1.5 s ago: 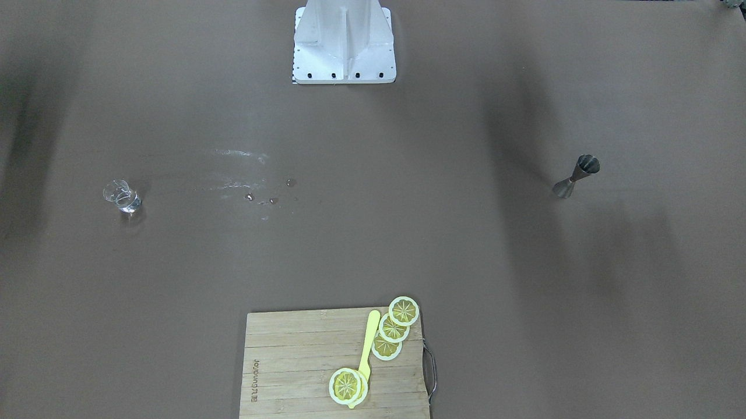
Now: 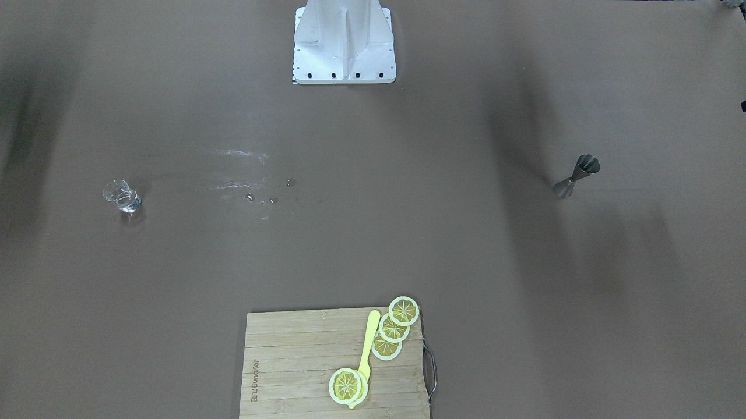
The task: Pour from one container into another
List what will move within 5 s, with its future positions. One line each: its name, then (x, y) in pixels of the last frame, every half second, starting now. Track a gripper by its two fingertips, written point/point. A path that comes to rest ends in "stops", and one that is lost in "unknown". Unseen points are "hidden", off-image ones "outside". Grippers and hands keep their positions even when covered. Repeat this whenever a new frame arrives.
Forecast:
robot's left gripper: outside/(744, 109) outside/(742, 112) outside outside outside outside/(727, 151) (732, 157)/(682, 153) (695, 156)/(648, 155) (683, 158)/(635, 160) (678, 153)/(630, 157) (655, 152)/(611, 156)
robot's right gripper: outside outside outside outside outside outside outside outside (13, 163)/outside (15, 163)/outside (19, 185)/outside

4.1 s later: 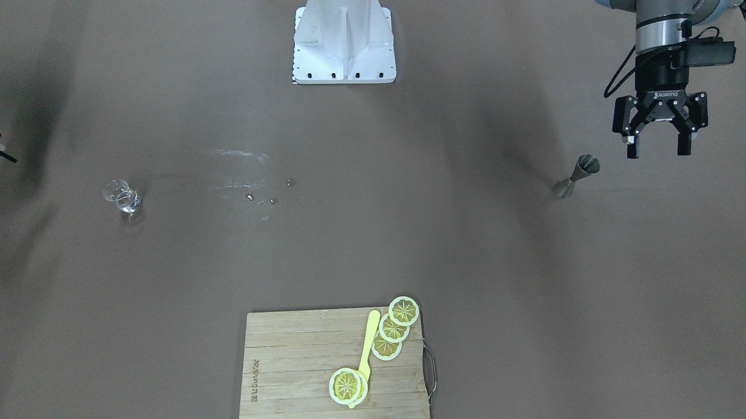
robot's left gripper: (683, 157)/(636, 160) (672, 152)/(625, 157) (648, 151)/(605, 154) (626, 150)/(585, 153) (610, 160)/(571, 163) (608, 164)/(570, 167) (604, 170)/(567, 173) (596, 174)/(560, 177) stops
robot's right gripper: (14, 162)/outside (16, 169)/outside (23, 187)/outside (59, 181)/(32, 219) (88, 175)/(64, 212) (102, 175)/(78, 210) (113, 179)/(89, 213) (129, 181)/(107, 212) (136, 188)/(118, 215) stops

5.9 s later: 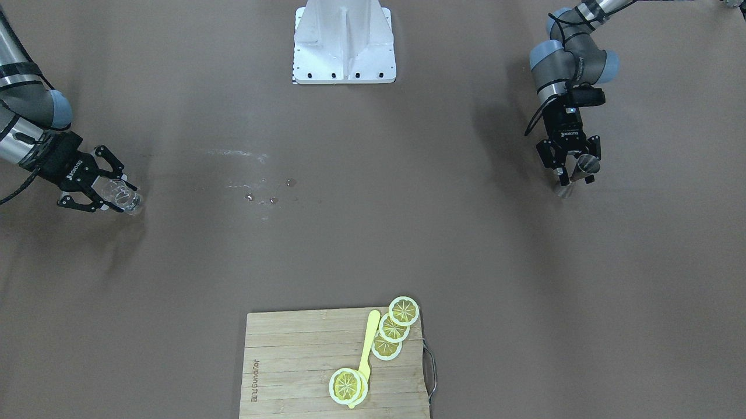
clear glass measuring cup: (122, 197) (114, 195) (112, 202) (110, 211) (109, 220) (112, 217) (137, 203) (169, 186) (196, 172) (215, 167) (225, 166)
steel double-cone jigger: (576, 176) (577, 176) (576, 173) (574, 169) (573, 166) (546, 163) (500, 173) (450, 187) (407, 203) (378, 223) (353, 219)
robot's left gripper: (592, 182)/(565, 185) (586, 185)/(572, 186) (584, 186)/(574, 187) (583, 185)/(574, 186) (576, 181)/(568, 182) (552, 178)/(543, 179) (506, 189)/(497, 189) (455, 207)/(445, 206) (413, 216)/(404, 212) (382, 237)/(376, 231) (345, 231)/(342, 223)
robot's right gripper: (135, 192)/(123, 210) (126, 192)/(114, 211) (137, 203)/(125, 223) (126, 207)/(113, 228) (125, 216)/(111, 237) (131, 213)/(117, 234) (146, 205)/(131, 227) (187, 183)/(173, 205) (212, 169)/(197, 190) (226, 166)/(212, 187) (236, 165)/(223, 186)

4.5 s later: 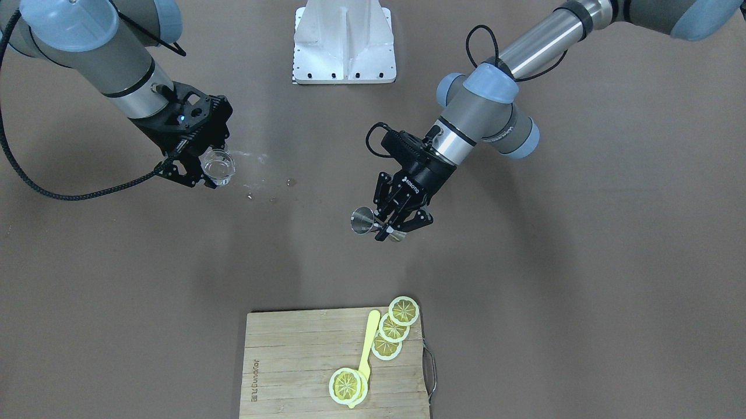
clear glass measuring cup: (217, 166) (225, 166) (232, 167) (240, 164) (247, 158) (253, 153) (257, 149) (258, 143) (260, 144) stops
steel double-cone jigger: (375, 225) (351, 218) (317, 189) (297, 173) (293, 173) (291, 174) (290, 174) (290, 173) stops
robot's left gripper: (380, 239)/(374, 232) (342, 230)/(339, 222) (307, 202)/(306, 194) (294, 184)/(293, 176) (290, 186)/(289, 179) (288, 188)/(287, 180) (287, 188)/(286, 180) (287, 187)/(286, 180) (286, 186)/(285, 178) stops
robot's right gripper: (228, 165)/(214, 187) (237, 166)/(223, 187) (238, 166)/(225, 187) (245, 162)/(232, 183) (253, 152)/(240, 173) (257, 145)/(245, 166) (260, 140)/(248, 161) stops

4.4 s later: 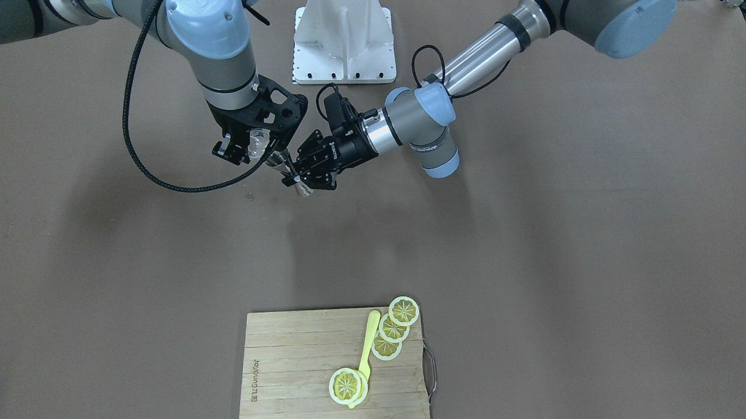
clear glass measuring cup: (262, 144) (264, 144) (265, 144) (267, 145) (269, 147) (264, 140) (241, 130) (203, 125) (165, 120) (115, 131) (56, 153)
steel double-cone jigger: (288, 170) (287, 169) (287, 168) (287, 168) (287, 168) (287, 168) (288, 166) (290, 164) (292, 162) (320, 162) (376, 148)
robot's left gripper: (285, 183)/(284, 175) (284, 181)/(283, 173) (284, 180)/(283, 172) (284, 180)/(283, 172) (284, 180)/(283, 172) (284, 179)/(283, 172) (284, 179)/(283, 171) (283, 179)/(282, 171) (288, 177)/(287, 169) (325, 177)/(322, 170) (370, 168)/(366, 161)
robot's right gripper: (258, 140)/(246, 161) (260, 139)/(248, 160) (260, 136)/(248, 156) (259, 134)/(247, 154) (261, 135)/(248, 155) (260, 134)/(248, 155) (248, 119)/(235, 140) (219, 115)/(206, 135) (175, 121)/(159, 141) (117, 132)/(99, 151) (70, 150)/(51, 169)

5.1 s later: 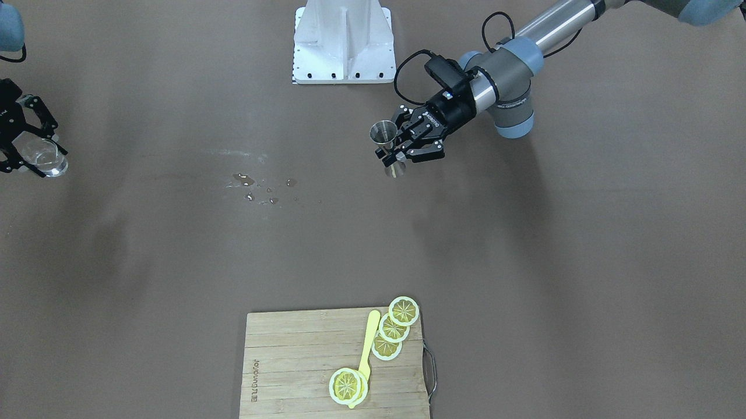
clear glass measuring cup: (44, 157) (34, 183) (32, 199) (34, 209) (42, 212) (51, 215) (59, 217) stops
steel double-cone jigger: (387, 145) (455, 129) (506, 125) (548, 130) (554, 140) (559, 150) (567, 161) (585, 175) (603, 190) (622, 197) (641, 203)
robot's left gripper: (382, 164)/(377, 157) (449, 144)/(440, 139) (510, 149)/(498, 145) (547, 151)/(535, 149) (567, 155)/(555, 155) (566, 169)/(554, 170) (571, 178)/(560, 180) (580, 189)/(571, 192) (608, 203)/(598, 206) (630, 214)/(622, 217) (651, 217)/(645, 221)
robot's right gripper: (64, 155)/(45, 174) (50, 178)/(31, 197) (47, 202)/(28, 220) (52, 207)/(33, 225) (67, 211)/(49, 228) (73, 215)/(56, 232) (77, 208)/(50, 233) (77, 199)/(43, 231) (42, 185)/(7, 218) (3, 160)/outside outside

